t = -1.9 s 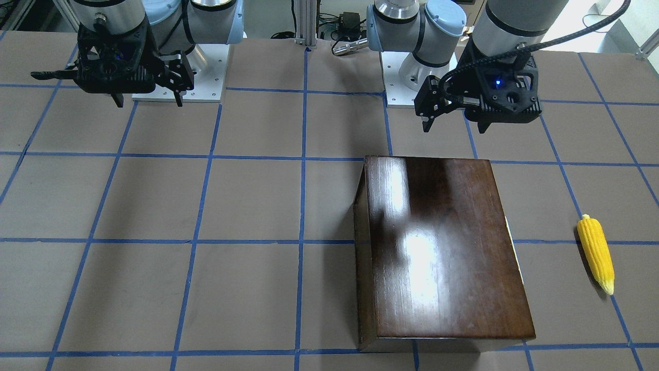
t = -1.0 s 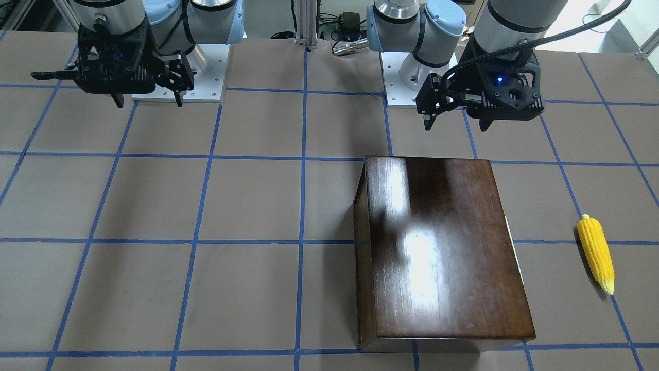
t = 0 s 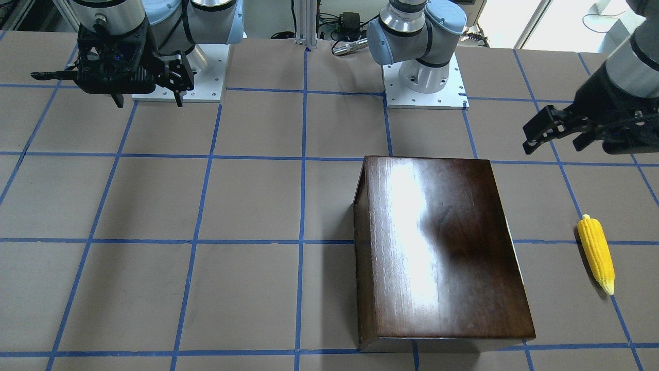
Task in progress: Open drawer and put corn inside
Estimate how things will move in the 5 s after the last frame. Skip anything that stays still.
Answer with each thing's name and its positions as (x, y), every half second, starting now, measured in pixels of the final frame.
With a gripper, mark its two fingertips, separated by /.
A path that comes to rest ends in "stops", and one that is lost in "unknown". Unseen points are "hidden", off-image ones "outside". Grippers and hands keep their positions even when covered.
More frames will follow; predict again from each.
wooden drawer with dark front and pale interior: (455, 250) (455, 250) (455, 250) (455, 250) (455, 250) (455, 250) (461, 250) (469, 250) (479, 250) (493, 251) (507, 251)
robot's left gripper: (573, 148)/(527, 151) (610, 178)/(566, 180) (593, 222)/(554, 224) (564, 245)/(531, 245) (546, 255)/(517, 250) (533, 257)/(505, 251) (530, 259)/(502, 253) (536, 259)/(509, 255) (556, 254)/(531, 252) (574, 248)/(552, 248) (582, 245)/(561, 245)

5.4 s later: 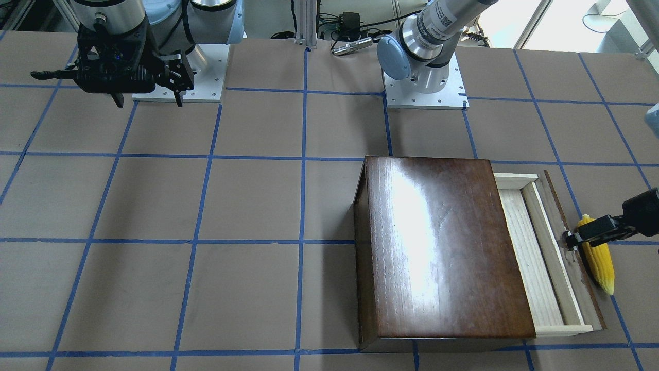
yellow corn cob: (596, 254) (596, 254) (596, 254) (596, 254) (596, 254) (596, 254) (596, 254) (598, 254) (599, 255) (601, 251) (604, 242)
robot's left gripper: (587, 244)/(565, 244) (600, 241)/(576, 241) (628, 234)/(599, 235) (629, 238)/(596, 238) (624, 249)/(590, 250) (613, 253)/(581, 253) (608, 254)/(578, 253) (597, 255)/(582, 254) (597, 255)/(587, 255) (599, 255)/(590, 255) (619, 249)/(608, 249)

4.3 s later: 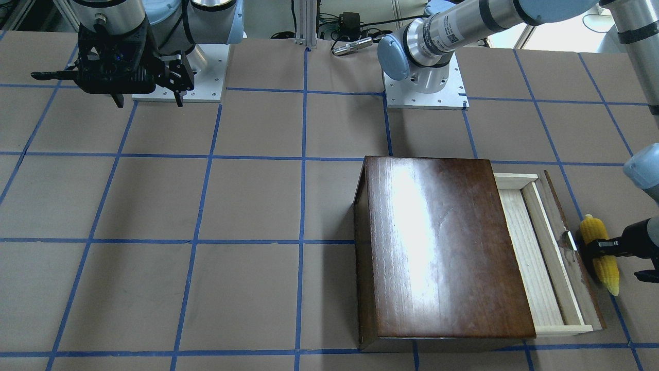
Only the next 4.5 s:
yellow corn cob: (600, 255) (603, 245) (606, 236) (597, 230) (556, 234) (545, 242) (534, 249) (527, 255) stops
robot's left gripper: (597, 255)/(588, 255) (609, 254)/(599, 254) (623, 238)/(611, 237) (590, 231)/(577, 231) (553, 233)/(540, 233) (567, 230)/(527, 230) (566, 210)/(520, 209) (525, 174)/(474, 175) (475, 145)/(426, 144) (469, 139)/(421, 139)

